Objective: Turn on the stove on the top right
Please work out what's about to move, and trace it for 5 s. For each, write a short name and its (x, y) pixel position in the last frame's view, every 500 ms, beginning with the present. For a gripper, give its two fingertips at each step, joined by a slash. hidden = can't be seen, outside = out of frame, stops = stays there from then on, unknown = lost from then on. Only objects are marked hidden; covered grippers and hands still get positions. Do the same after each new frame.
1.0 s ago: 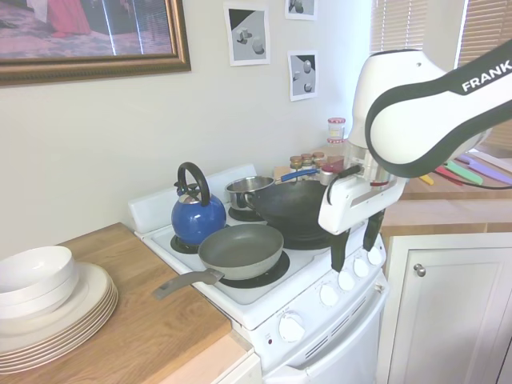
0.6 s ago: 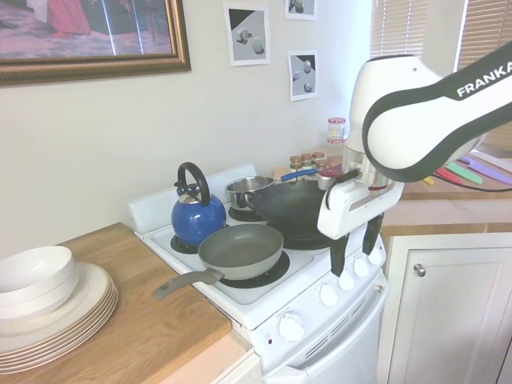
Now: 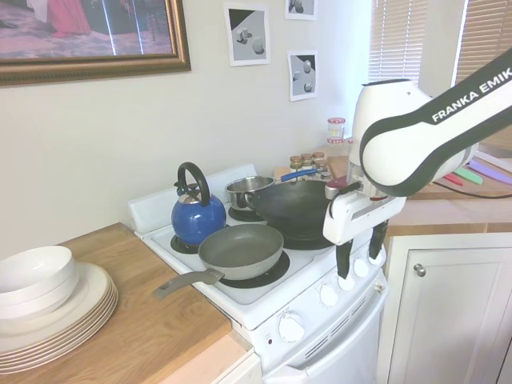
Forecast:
gripper: (371, 257)/(346, 272) (378, 255)/(353, 267) (374, 256)/(350, 269) (372, 256)/(358, 263) (368, 256)/(363, 259) (369, 257)/(369, 257) (369, 260)/(369, 260) (366, 258)/(366, 258) (363, 259)/(363, 259) (356, 267)/(356, 267) (359, 276)/(359, 276)

